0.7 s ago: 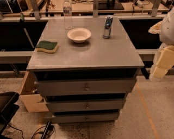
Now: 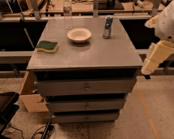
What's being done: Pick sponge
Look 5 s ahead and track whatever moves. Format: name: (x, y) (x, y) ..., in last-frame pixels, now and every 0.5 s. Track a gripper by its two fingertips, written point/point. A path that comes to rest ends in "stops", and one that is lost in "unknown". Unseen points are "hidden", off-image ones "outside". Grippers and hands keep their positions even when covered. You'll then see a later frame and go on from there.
robot gripper: (145, 72)/(145, 25) (125, 56)/(133, 16) (104, 40)/(121, 7) (96, 34)/(115, 3) (94, 34)/(112, 2) (78, 37)/(93, 6) (64, 42)/(77, 14) (56, 48)/(68, 21) (51, 53)/(62, 28) (47, 55)/(57, 30) (44, 56)/(55, 34)

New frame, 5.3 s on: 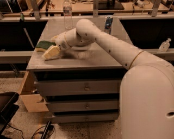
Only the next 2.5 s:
green and yellow sponge: (47, 47) (44, 48) (43, 49) (43, 49) (45, 46) (53, 36)
robot gripper: (43, 57)/(52, 39) (43, 56)/(49, 43) (43, 54)/(47, 45) (43, 54)/(47, 45) (46, 52)/(50, 42) (54, 42)/(58, 30)

